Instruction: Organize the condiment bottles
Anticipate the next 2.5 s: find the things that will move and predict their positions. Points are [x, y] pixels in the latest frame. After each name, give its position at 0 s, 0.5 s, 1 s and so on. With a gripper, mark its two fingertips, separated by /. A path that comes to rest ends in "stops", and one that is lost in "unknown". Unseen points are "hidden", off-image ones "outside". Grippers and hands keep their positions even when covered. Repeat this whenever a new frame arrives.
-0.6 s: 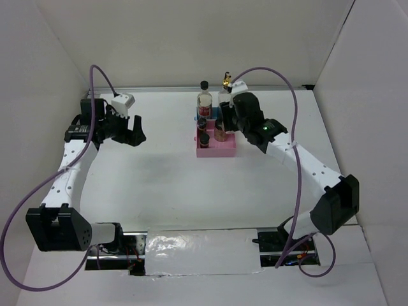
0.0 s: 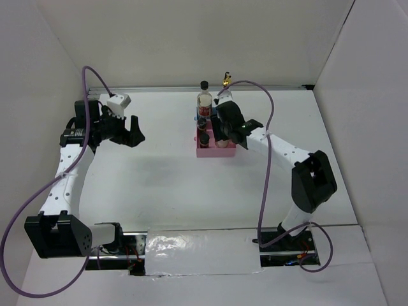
robot's left gripper: [127, 131]/[144, 137] [128, 132]/[145, 138] [129, 133]/[146, 139] [126, 138]/[144, 145] [122, 165]/[141, 172] [124, 167]/[142, 175]
robot's right gripper: [217, 134]/[228, 131] [219, 139]/[230, 136] [215, 139]/[234, 135] [254, 118]/[276, 122] [274, 156]/[292, 167] [271, 158]/[289, 170]

